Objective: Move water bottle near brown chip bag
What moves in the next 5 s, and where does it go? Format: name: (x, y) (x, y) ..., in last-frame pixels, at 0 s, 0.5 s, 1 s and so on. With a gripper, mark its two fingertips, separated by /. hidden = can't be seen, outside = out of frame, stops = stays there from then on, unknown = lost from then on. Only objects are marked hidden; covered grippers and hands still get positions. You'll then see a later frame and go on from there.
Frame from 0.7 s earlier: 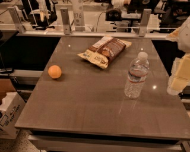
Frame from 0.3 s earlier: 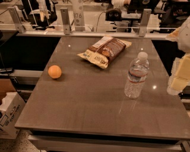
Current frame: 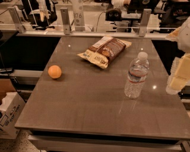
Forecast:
clear plastic water bottle: (137, 76) (137, 76) (137, 76) (137, 76) (137, 76) (136, 75) (135, 70) (133, 62) (132, 53) (131, 47) (130, 46)
robot gripper: (171, 92)/(166, 38) (165, 92)/(162, 39) (156, 92)/(156, 42) (147, 94)/(147, 46) (138, 88)/(139, 56) (132, 81)/(132, 66) (129, 73)/(130, 62) (127, 64)/(128, 54) (126, 54)/(128, 46) (125, 48)/(127, 40) (124, 47)/(125, 39)

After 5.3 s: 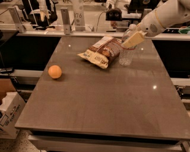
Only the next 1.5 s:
robot gripper: (123, 46)/(124, 39) (122, 48)/(123, 37) (120, 50)/(122, 35) (119, 51)/(121, 34)

